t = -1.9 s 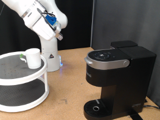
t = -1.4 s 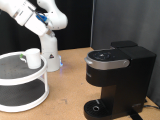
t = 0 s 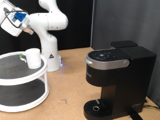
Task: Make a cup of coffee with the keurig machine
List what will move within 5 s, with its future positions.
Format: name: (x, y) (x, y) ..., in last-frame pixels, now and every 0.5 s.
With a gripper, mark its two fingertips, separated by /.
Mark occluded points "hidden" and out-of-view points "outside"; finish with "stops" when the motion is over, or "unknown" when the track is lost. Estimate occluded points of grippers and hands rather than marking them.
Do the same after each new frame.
white mug with green-marked handle: (33, 58) (33, 58) (33, 58) (33, 58) (33, 58) (33, 58) (33, 58) (33, 58) (33, 58) (33, 58) (33, 55)
gripper: (36, 34)/(36, 34) (31, 33)/(31, 33) (21, 28)/(21, 28) (16, 26)/(16, 26) (17, 28)/(17, 28) (21, 39)/(21, 39) (21, 47)/(22, 46) (19, 53)/(23, 48) (20, 58)/(24, 51) (21, 59)/(25, 52) (22, 57)/(24, 54)

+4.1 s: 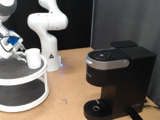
white mug with green-marked handle: (33, 58) (33, 58) (34, 54) (35, 50) (42, 53) (51, 59) (57, 61) (60, 63) (66, 74) (69, 83) (73, 89)
gripper: (20, 59)/(25, 52) (21, 59)/(25, 53) (22, 57)/(24, 54) (23, 53)/(24, 53) (25, 47)/(26, 47) (33, 53)/(34, 53) (44, 57)/(45, 56) (47, 56)/(48, 56) (52, 62)/(53, 62) (58, 73)/(59, 72) (60, 80)/(60, 80)

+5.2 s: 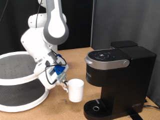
white mug with green-marked handle: (75, 90) (83, 93) (88, 97) (92, 99) (93, 101) stops
gripper: (60, 83)/(61, 82) (68, 86)/(69, 86) (76, 89)/(76, 88) (80, 92)/(81, 91) (83, 95)/(83, 94) (84, 97)/(85, 94) (79, 96)/(82, 88) (73, 90)/(77, 80) (76, 79)/(78, 69) (76, 65)/(78, 58) (78, 51)/(79, 45)

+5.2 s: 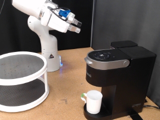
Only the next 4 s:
gripper: (79, 45)/(79, 39) (79, 31)/(81, 26) (88, 29)/(88, 25) (93, 31)/(90, 27) (102, 27)/(95, 26) (109, 30)/(100, 28) (109, 39)/(98, 36) (104, 46)/(99, 44) (101, 51)/(101, 51)

